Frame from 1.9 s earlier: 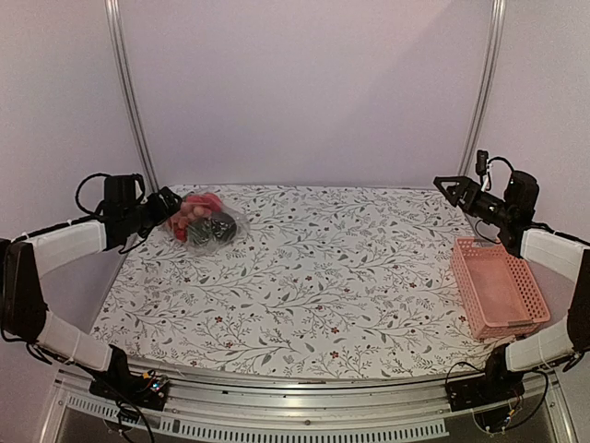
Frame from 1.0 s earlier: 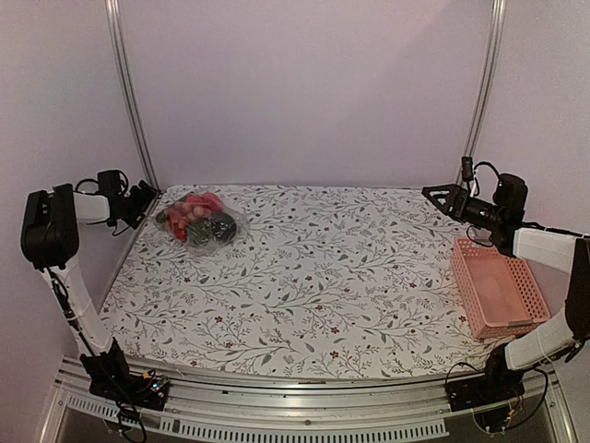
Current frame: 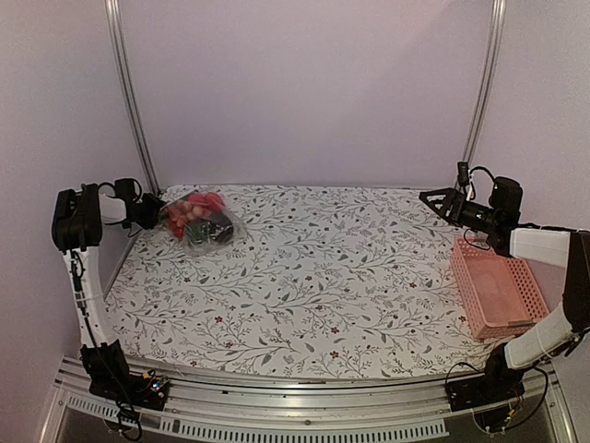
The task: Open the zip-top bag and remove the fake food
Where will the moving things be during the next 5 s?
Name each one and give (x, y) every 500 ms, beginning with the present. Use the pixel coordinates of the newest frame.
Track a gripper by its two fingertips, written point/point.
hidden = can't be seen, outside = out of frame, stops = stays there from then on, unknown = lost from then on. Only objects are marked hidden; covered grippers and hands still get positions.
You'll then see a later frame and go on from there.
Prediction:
clear zip-top bag of fake food: (204, 221) (206, 218) (222, 208) (248, 205) (277, 222) (297, 248) (297, 249) (305, 244) (307, 246) (307, 250) (307, 251)
green cucumber: (179, 203) (191, 196) (224, 178) (270, 181) (303, 213) (320, 259) (325, 256) (332, 253) (334, 255) (331, 265) (329, 269)
red round fruit: (198, 201) (206, 200) (230, 195) (262, 196) (291, 222) (313, 252) (310, 258) (315, 258) stops
robot's left gripper: (158, 217)/(164, 203) (167, 206)/(167, 206) (202, 162)/(202, 162) (248, 153)/(248, 153) (280, 169)/(280, 169) (306, 204)/(306, 204) (303, 202)/(303, 204) (288, 178)/(296, 205) (304, 188)/(306, 197) (301, 201)/(301, 201) (301, 202)/(301, 202)
robot's right gripper: (420, 196)/(429, 204) (419, 197)/(428, 204) (417, 198)/(425, 204) (408, 197)/(415, 198) (380, 192)/(386, 182) (323, 222)/(328, 203) (314, 222)/(314, 222) (316, 212)/(316, 212) (317, 219)/(317, 219) (317, 216)/(321, 202) (315, 208)/(319, 197)

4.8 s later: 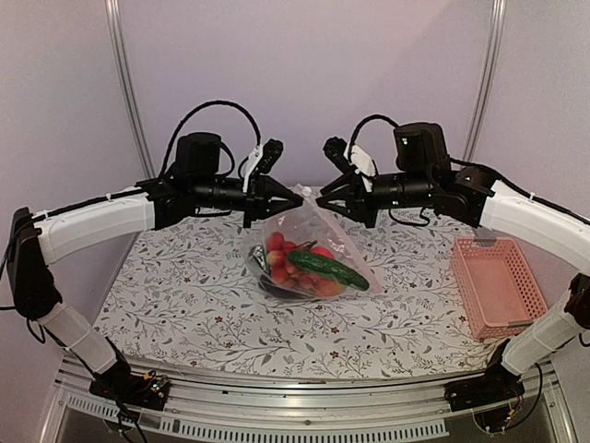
clear zip-top bag of fake food: (307, 251) (307, 251) (307, 251) (308, 251) (308, 251) (308, 251) (308, 251) (308, 251) (307, 251) (302, 248) (293, 243)
green cucumber: (329, 269) (327, 269) (329, 264) (330, 259) (331, 256) (331, 256) (331, 257) (331, 257) (329, 256) (322, 254) (310, 249)
red round fruit: (320, 258) (319, 258) (319, 257) (319, 256) (319, 256) (319, 256) (319, 256) (319, 256) (317, 254) (312, 255) (304, 256)
robot's left gripper: (301, 201)/(301, 201) (301, 200)/(301, 200) (296, 198)/(296, 198) (281, 196)/(285, 211) (285, 191)/(288, 198) (288, 196)/(288, 196) (289, 197)/(289, 197) (288, 196)/(288, 196) (283, 197)/(283, 197) (275, 194)/(275, 194) (261, 184)/(261, 184)
robot's right gripper: (317, 204)/(320, 196) (314, 208)/(317, 201) (316, 205)/(316, 205) (312, 192)/(312, 192) (309, 202)/(309, 202) (304, 209)/(308, 192) (292, 195)/(295, 181) (290, 196)/(290, 193) (289, 199)/(289, 197) (300, 203)/(300, 201) (317, 212)/(318, 210)

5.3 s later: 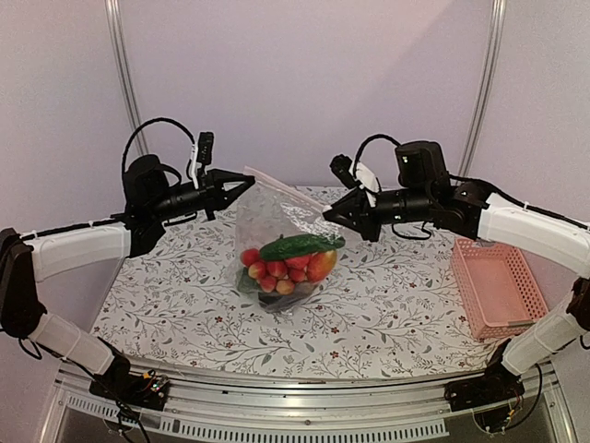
clear zip-top bag of fake food: (287, 240) (278, 234) (278, 234) (275, 235) (286, 240) (289, 228) (291, 231) (290, 232) (287, 231) (283, 227) (257, 219)
green cucumber: (301, 246) (288, 239) (287, 241) (285, 245) (296, 250) (288, 237) (280, 235) (278, 234) (274, 232) (270, 228) (255, 217)
red round fruit: (297, 256) (286, 248) (284, 247) (280, 244) (291, 253) (291, 247) (297, 239) (296, 238) (293, 237) (289, 236) (259, 231)
robot's left gripper: (252, 178)/(252, 178) (240, 169)/(240, 169) (244, 171)/(244, 171) (252, 176)/(252, 176) (257, 179)/(257, 179) (272, 156)/(274, 157) (235, 162)/(242, 158) (261, 197)/(271, 188) (266, 205)/(273, 196) (256, 190)/(256, 190) (236, 148)/(236, 148)
robot's right gripper: (328, 216)/(329, 213) (344, 230)/(345, 228) (343, 240)/(346, 233) (322, 193)/(328, 180) (307, 214)/(309, 211) (294, 202)/(294, 202) (288, 192)/(288, 192) (287, 188)/(287, 188) (287, 187)/(287, 187) (287, 185)/(287, 185) (270, 186)/(270, 186)

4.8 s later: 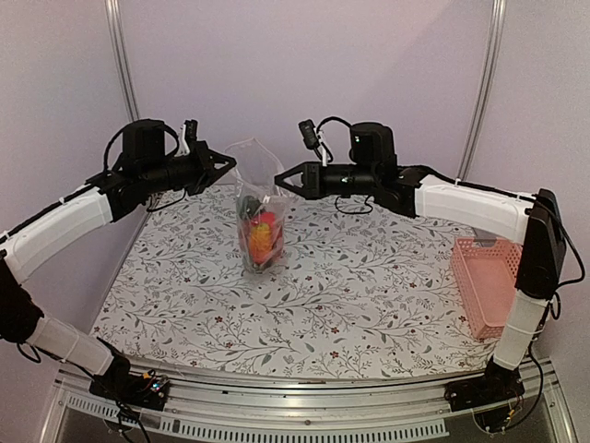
clear zip-top bag of fake food: (260, 205) (253, 235) (266, 258) (274, 270) (273, 270) (270, 271) (266, 271) (266, 271) (266, 273) (267, 273) (273, 271)
green cucumber: (249, 208) (263, 229) (289, 255) (303, 269) (304, 270) (303, 271) (301, 271) (301, 270) (301, 270) (314, 270) (335, 270)
red round fruit: (265, 222) (251, 242) (272, 264) (283, 276) stops
robot's left gripper: (234, 162)/(234, 162) (260, 188)/(260, 188) (312, 238)/(312, 238) (324, 246)/(324, 246) (324, 245)/(324, 245) (322, 246)/(322, 246) (318, 245)/(318, 245) (315, 244)/(315, 244) (315, 249)/(315, 249) (313, 251)/(313, 251) (310, 253)/(310, 253)
robot's right gripper: (277, 181)/(277, 181) (286, 231)/(286, 231) (328, 264)/(333, 263) (328, 258)/(333, 255) (309, 266)/(313, 265) (299, 265)/(308, 265) (298, 268)/(306, 267) (308, 272)/(318, 269) (299, 278)/(311, 275) (312, 277)/(321, 274) (337, 292)/(346, 287)

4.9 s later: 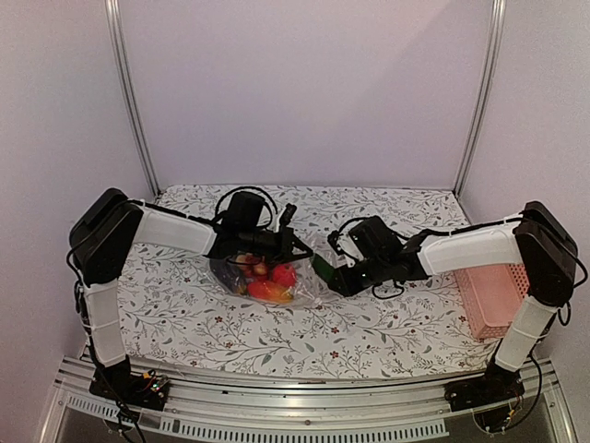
green cucumber: (327, 273) (393, 248) (449, 239) (488, 249) (489, 265) (485, 275) (485, 276) (484, 275) (484, 275) (484, 275) hidden
robot's left gripper: (311, 253)/(311, 253) (310, 256)/(310, 256) (311, 256)/(311, 256) (311, 253)/(311, 253) (310, 251)/(310, 251) (308, 252)/(308, 252) (307, 244)/(307, 244) (304, 251)/(304, 251) (304, 249)/(304, 249) (304, 246)/(304, 246) (300, 244)/(300, 244)
robot's right gripper: (330, 285)/(339, 281) (384, 270)/(393, 268) (450, 241)/(460, 246) (484, 254)/(491, 262) (482, 253)/(497, 267) (466, 233)/(486, 247) (383, 230)/(396, 231) (320, 252)/(327, 251) (307, 263)/(314, 263) (295, 260)/(301, 259) (280, 273)/(291, 268)

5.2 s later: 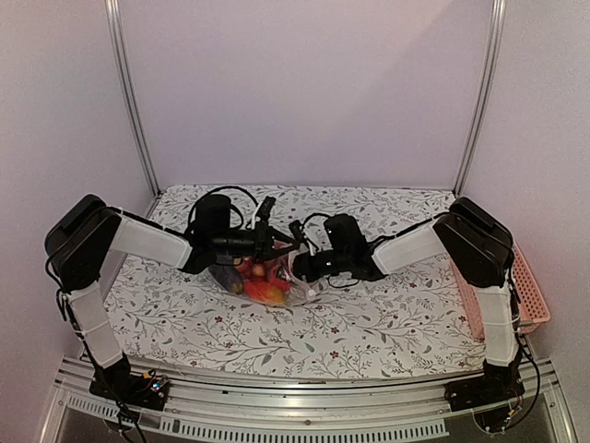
red round fruit: (278, 277) (281, 276) (292, 274) (336, 264) (403, 238) (469, 247) (473, 256) (471, 263) stops
robot's right gripper: (275, 275)/(289, 269) (275, 272)/(286, 268) (285, 271)/(297, 266) (324, 266)/(336, 263) (404, 221)/(417, 224) (469, 234)/(482, 243) (469, 244)/(484, 254) (463, 241)/(481, 252) (425, 228)/(441, 232) (345, 242)/(355, 239) (304, 273)/(312, 264)

